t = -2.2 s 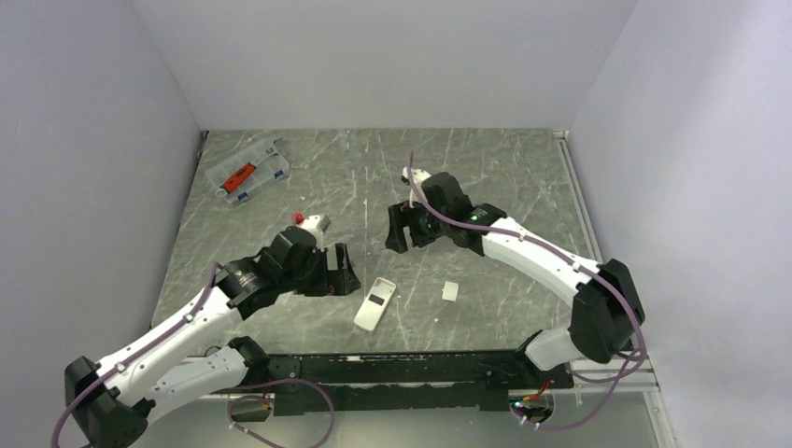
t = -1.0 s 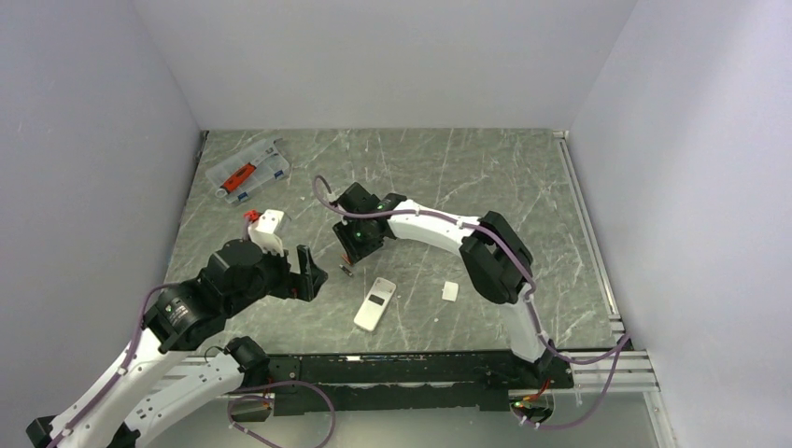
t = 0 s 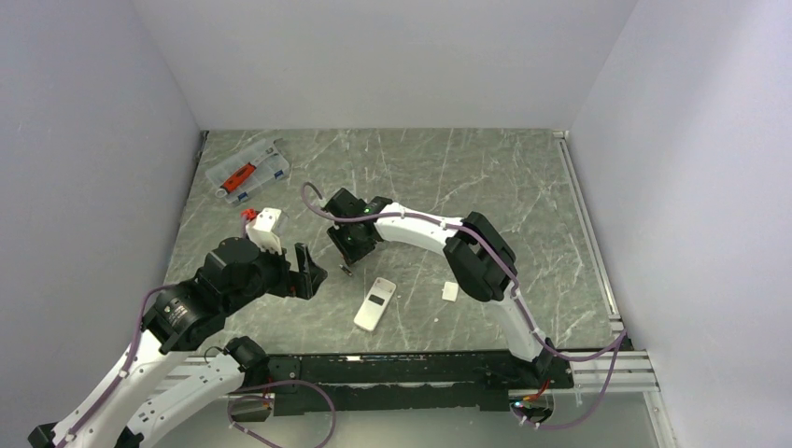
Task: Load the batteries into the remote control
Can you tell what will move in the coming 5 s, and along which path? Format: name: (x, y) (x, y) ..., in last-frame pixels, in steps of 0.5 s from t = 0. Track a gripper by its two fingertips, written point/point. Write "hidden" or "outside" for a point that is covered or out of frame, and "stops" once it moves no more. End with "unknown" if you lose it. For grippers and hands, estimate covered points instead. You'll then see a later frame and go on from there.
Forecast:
red battery: (346, 259) hidden hidden hidden hidden hidden hidden hidden (392, 285) stops
robot's left gripper: (291, 264)/(325, 271) (291, 262)/(325, 269) (291, 262)/(325, 269) (291, 262)/(326, 269) (292, 263)/(327, 269) (293, 263)/(328, 269) (300, 270)/(334, 271) (324, 273)/(357, 273) (348, 279)/(376, 279) (359, 283)/(385, 283) (360, 283)/(385, 282)
robot's right gripper: (348, 265)/(356, 260) (349, 266)/(356, 261) (350, 265)/(354, 262) (351, 264)/(351, 263) (352, 264)/(353, 264) (362, 260)/(362, 259) (389, 269)/(390, 269) (405, 286)/(406, 286) (401, 295)/(402, 295) (395, 293)/(396, 293) (395, 291)/(395, 291)

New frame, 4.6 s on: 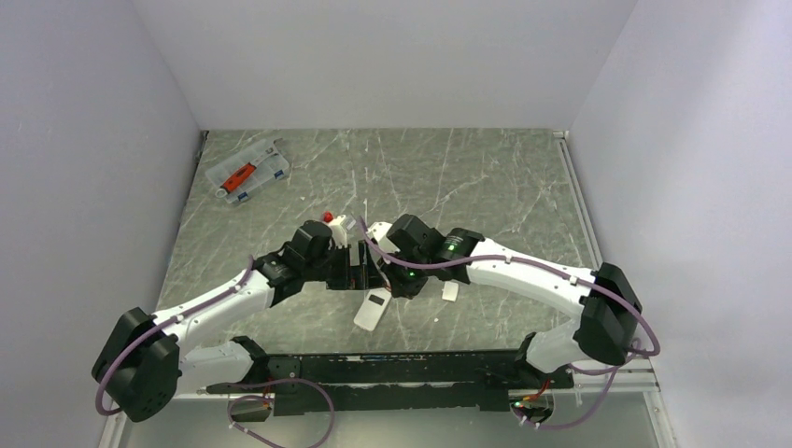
robot's left gripper: (359, 283)/(385, 282) (360, 283)/(385, 282) (360, 283)/(385, 283) (352, 281)/(379, 280) (342, 289)/(370, 287) (337, 301)/(366, 297) (346, 298)/(372, 295) (355, 294)/(373, 293) (364, 291)/(377, 290) (369, 290)/(376, 290) (370, 289)/(376, 289)

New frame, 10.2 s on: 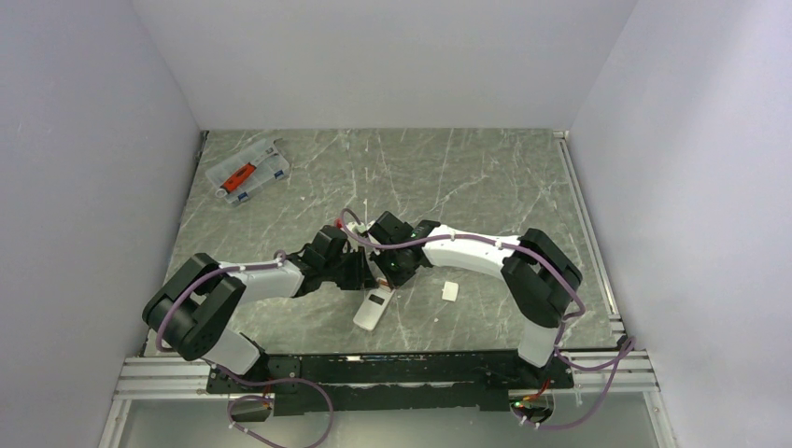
robot's right gripper: (392, 286)/(394, 284) (391, 286)/(393, 284) (390, 285)/(391, 284) (389, 284)/(391, 283) (389, 284)/(390, 283) (388, 283)/(389, 282) (387, 282)/(388, 281) (386, 282)/(387, 281) (384, 281)/(386, 280) (372, 276)/(378, 272) (375, 265)/(382, 259)

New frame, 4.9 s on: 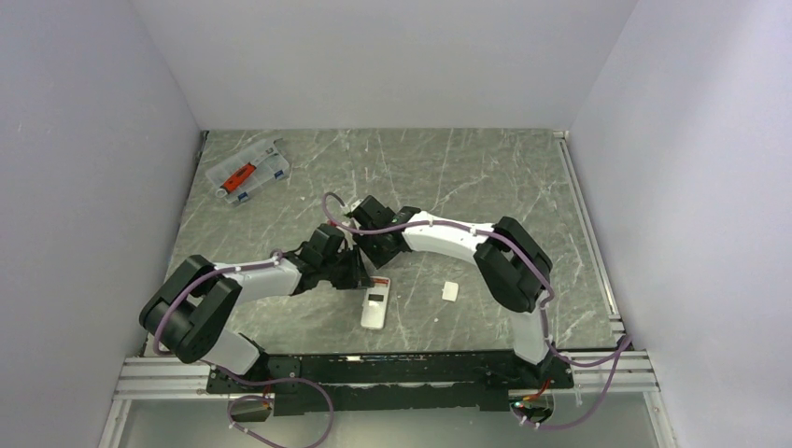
red battery: (380, 281) (375, 285) (374, 285) (374, 285) (374, 285) hidden hidden hidden hidden (360, 300) (362, 308)
robot's left gripper: (367, 285)/(372, 285) (362, 289)/(372, 290) (359, 290)/(372, 292) (346, 287)/(363, 290) (340, 289)/(359, 292) (328, 290)/(348, 292) (320, 293)/(344, 293) (317, 292)/(344, 292) (318, 293)/(346, 292) (325, 291)/(352, 291) (337, 291)/(364, 292)
robot's right gripper: (374, 266)/(381, 260) (380, 268)/(390, 260) (381, 272)/(393, 263) (388, 283)/(402, 273) (390, 312)/(403, 304) (364, 323)/(370, 321) (352, 329)/(353, 329) (367, 326)/(368, 326) (380, 316)/(381, 316) (393, 313)/(395, 312) (400, 304)/(402, 303)

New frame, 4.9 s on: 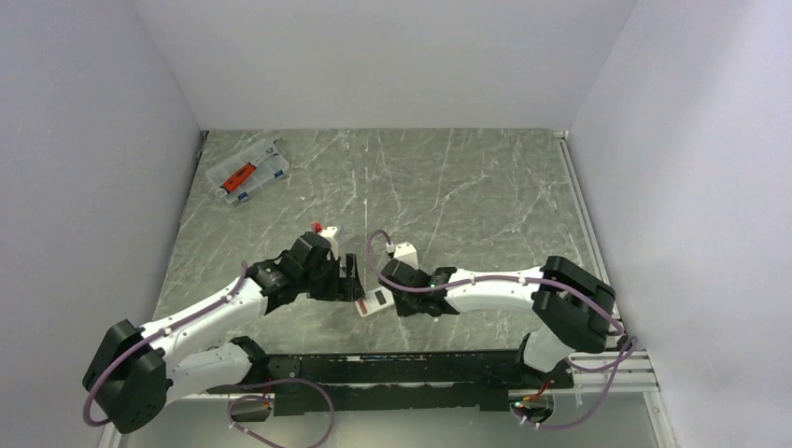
robot's left gripper: (336, 292)/(363, 293) (337, 285)/(364, 286) (321, 271)/(351, 272) (304, 268)/(334, 272) (301, 273)/(330, 284) stops
robot's right gripper: (400, 305)/(402, 304) (400, 296)/(402, 296) (385, 272)/(396, 266) (353, 263)/(365, 256) (353, 262)/(355, 261) (345, 267)/(356, 262) (339, 270)/(349, 265) (339, 271)/(347, 266) (346, 270)/(348, 269) (364, 263)/(366, 262) (408, 278)/(410, 278)

